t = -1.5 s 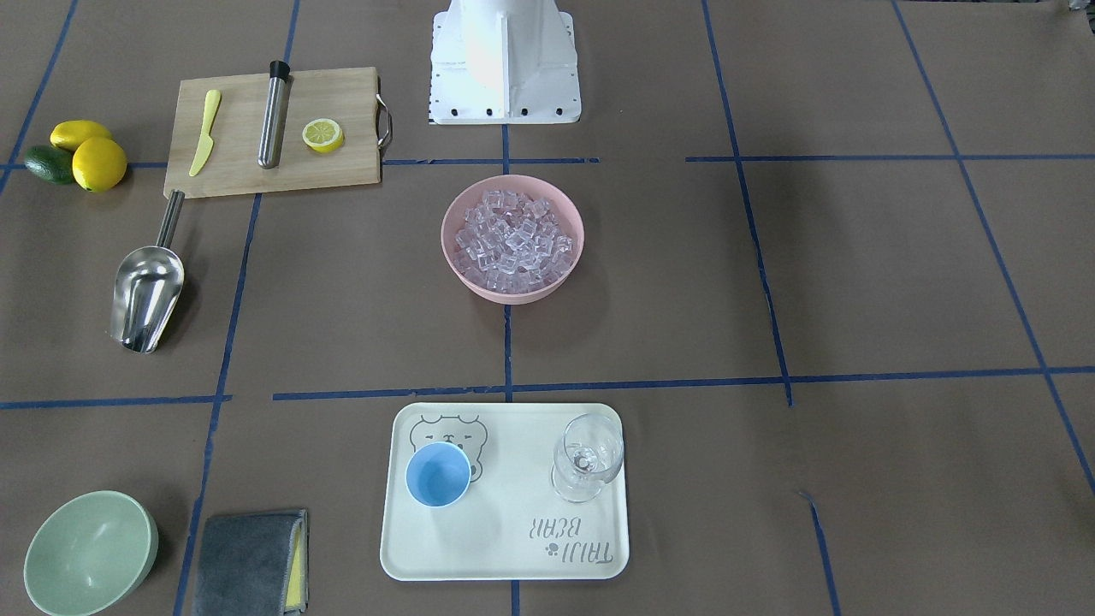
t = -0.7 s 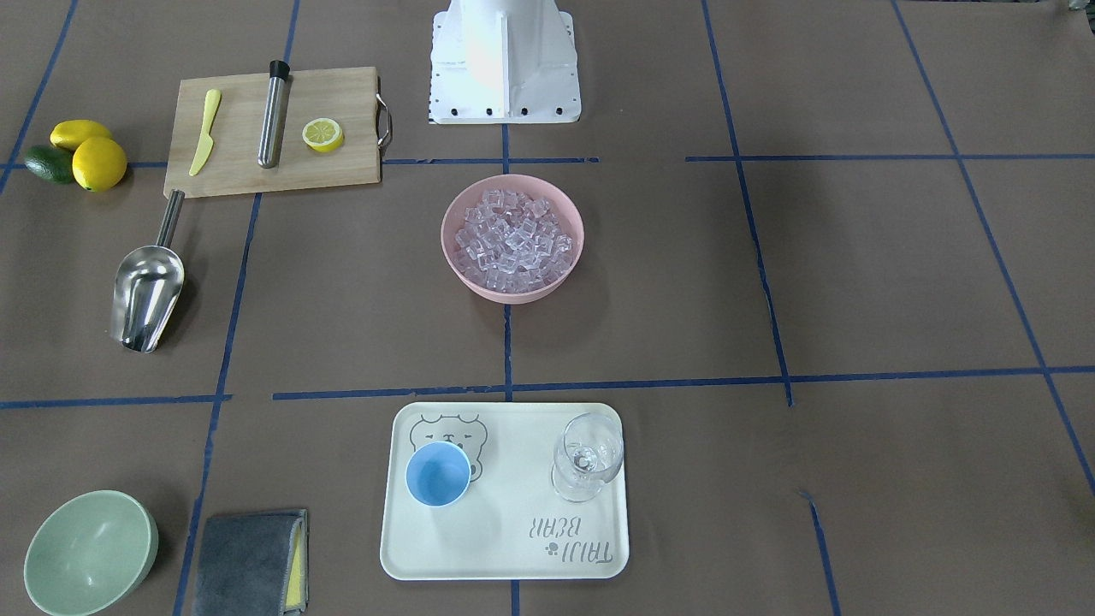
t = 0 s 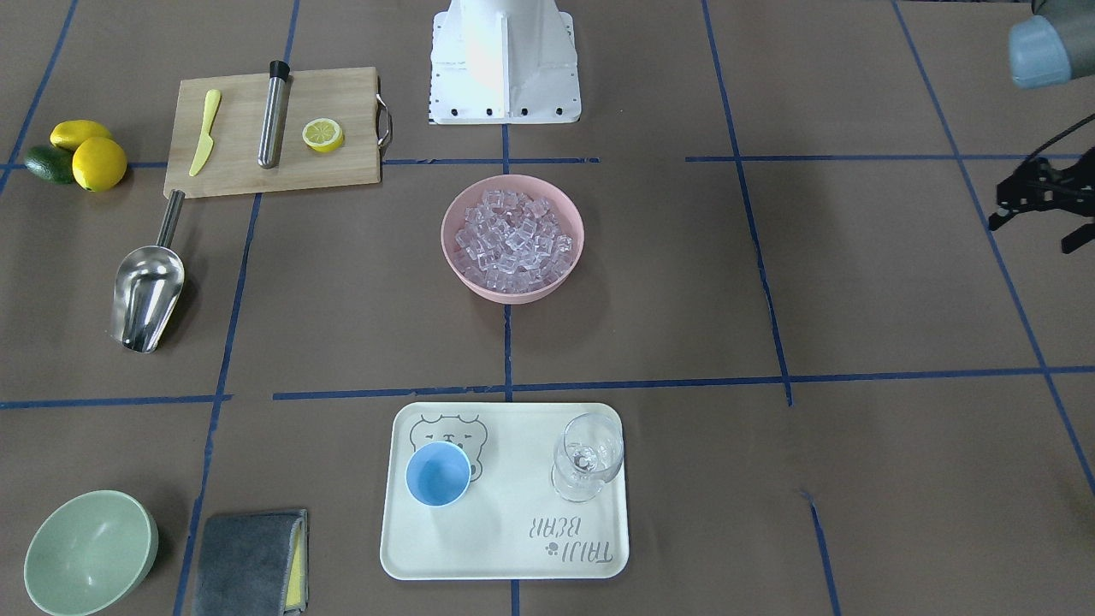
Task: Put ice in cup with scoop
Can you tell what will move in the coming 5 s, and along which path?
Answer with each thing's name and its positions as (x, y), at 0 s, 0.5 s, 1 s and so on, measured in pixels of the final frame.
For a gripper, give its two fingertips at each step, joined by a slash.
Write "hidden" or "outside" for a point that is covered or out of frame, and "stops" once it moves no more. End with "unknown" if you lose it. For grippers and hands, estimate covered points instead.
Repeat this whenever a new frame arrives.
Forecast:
metal scoop: (149, 286) (149, 286) (149, 286) (149, 286) (149, 286) (153, 286) (157, 287) (162, 287) (219, 257) (285, 221) (375, 197)
robot's left gripper: (1076, 238)/(1007, 219) (811, 267)/(766, 221) (653, 265)/(627, 211) (635, 280)/(612, 228) (627, 292)/(608, 240) stops
robot's right gripper: outside outside (34, 230)/outside (104, 227)/(47, 247) (174, 214)/(115, 226) (191, 209)/(132, 213) (203, 213)/(144, 216) (191, 226)/(170, 227) (209, 212)/(195, 215) (287, 163)/(273, 169) (377, 138)/(363, 145)

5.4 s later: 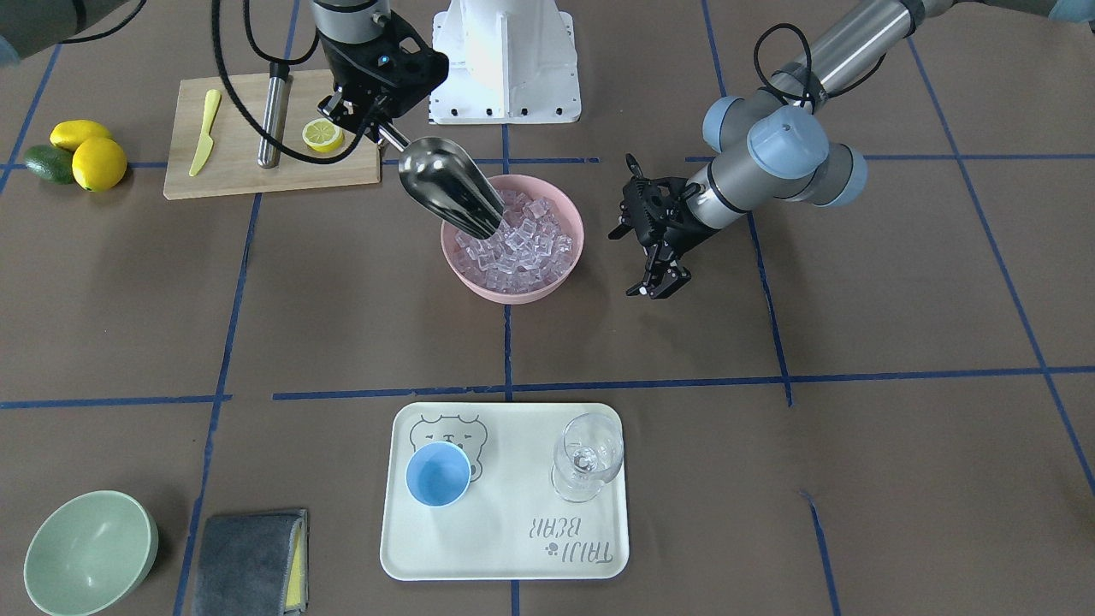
metal scoop: (441, 180) (446, 180) (448, 183) (448, 189) (450, 195) (458, 202) (466, 209) (474, 217) (482, 224) (490, 228) (498, 231)
portion of clear ice cubes: (508, 238) (508, 238) (508, 238) (508, 238) (509, 238) (512, 239) (516, 241) (521, 242) (529, 243) (536, 245) (544, 248)
robot's right gripper: (386, 129)/(375, 138) (377, 135)/(369, 146) (385, 134)/(379, 146) (375, 140)/(370, 152) (387, 145)/(382, 157) (402, 161)/(398, 173) (405, 180)/(401, 192) (406, 193)/(402, 205) (411, 200)/(406, 212) (423, 207)/(418, 219) (436, 209)/(431, 221)

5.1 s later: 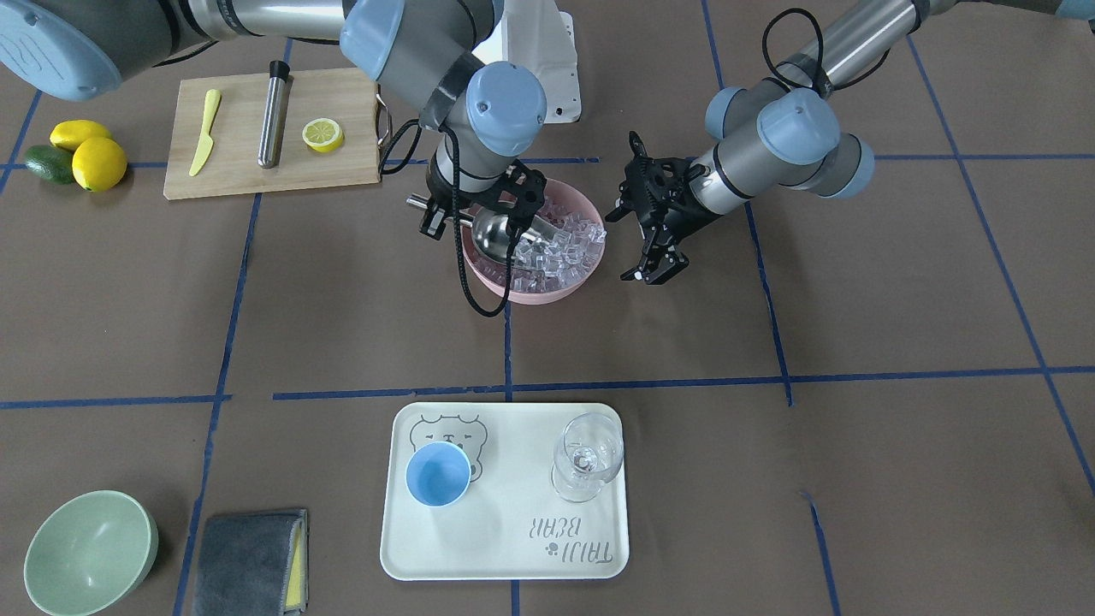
metal scoop: (500, 231) (502, 230) (503, 228) (502, 224) (497, 220) (489, 222) (448, 302) (408, 382) (390, 404) (375, 415) (362, 418)
portion of clear ice cubes: (546, 248) (544, 248) (541, 247) (535, 245) (525, 242) (511, 242) (468, 323) (425, 404) (408, 426) (395, 438) (393, 449)
robot's left gripper: (625, 279)/(609, 225) (625, 278)/(610, 224) (628, 279)/(612, 224) (635, 279)/(619, 224) (638, 278)/(622, 223) (639, 278)/(622, 224) (641, 279)/(624, 224) stops
robot's right gripper: (437, 208)/(432, 221) (437, 205)/(432, 217) (439, 200)/(433, 213) (431, 195)/(424, 207) (424, 187)/(418, 200) (405, 195)/(397, 208) (369, 263)/(358, 276) (329, 323)/(314, 334) (297, 326)/(282, 339) (275, 324)/(260, 337) (267, 324)/(252, 339)

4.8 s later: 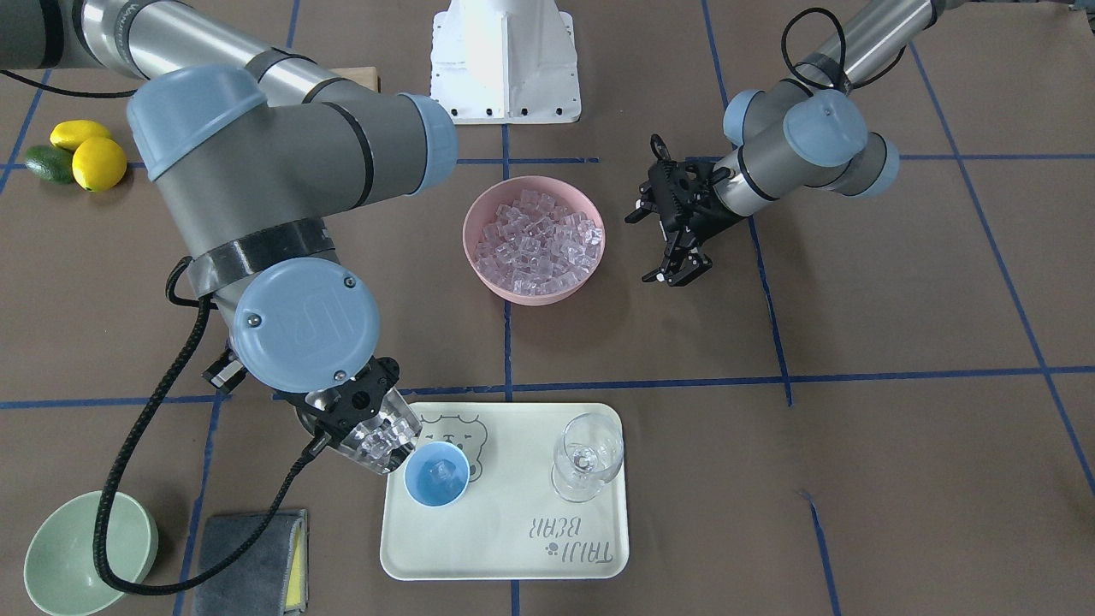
metal scoop: (366, 423) (355, 410) (345, 397) (334, 384) (226, 332) (163, 315) (107, 303) (107, 313) (112, 313) stops
portion of clear ice cubes: (387, 445) (404, 457) (422, 469) (439, 481) stops
robot's left gripper: (646, 280)/(629, 225) (650, 279)/(633, 226) (650, 280)/(633, 226) (650, 280)/(633, 226) (652, 280)/(634, 227) (657, 284)/(639, 230) (700, 300)/(676, 247) (826, 334)/(782, 290) (959, 318)/(896, 286) (1080, 280)/(1007, 257) outside/(1076, 228)
robot's right gripper: (272, 325)/(257, 339) (262, 326)/(248, 342) (241, 324)/(227, 341) (241, 302)/(228, 317) (187, 245)/(169, 254) (152, 220)/(134, 224) (134, 228)/(117, 230) (143, 245)/(128, 245) (147, 241)/(132, 241) (151, 242)/(135, 242) (167, 239)/(113, 242)

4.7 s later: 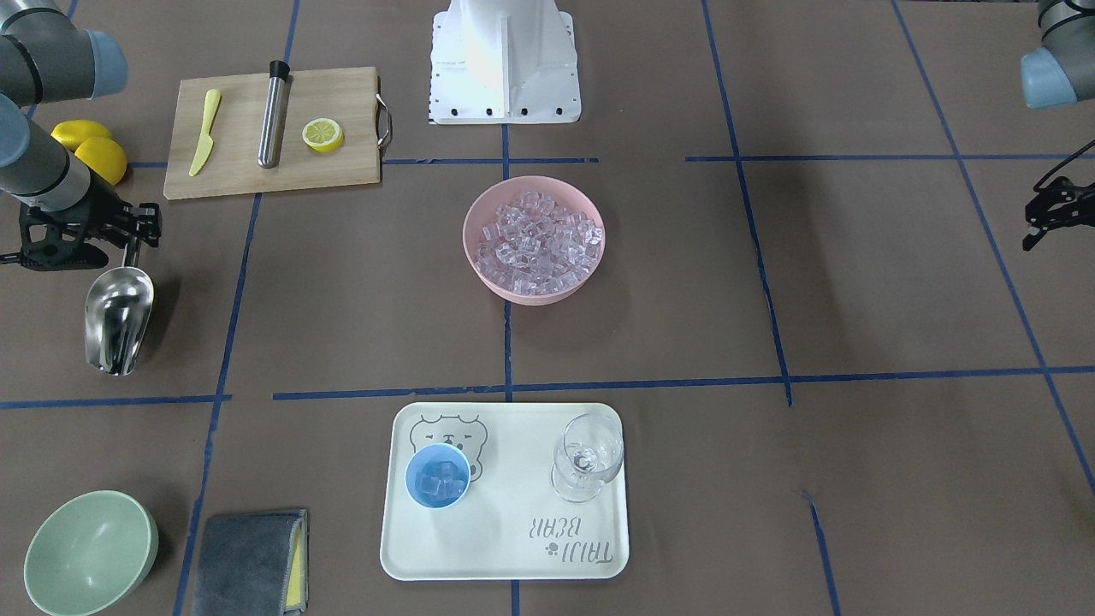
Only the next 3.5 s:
robot's left gripper: outside/(1030, 241) outside/(1088, 227) outside outside outside outside outside outside
robot's right gripper: (153, 242)/(132, 243) (161, 239)/(98, 243) (50, 247)/outside outside outside outside outside outside

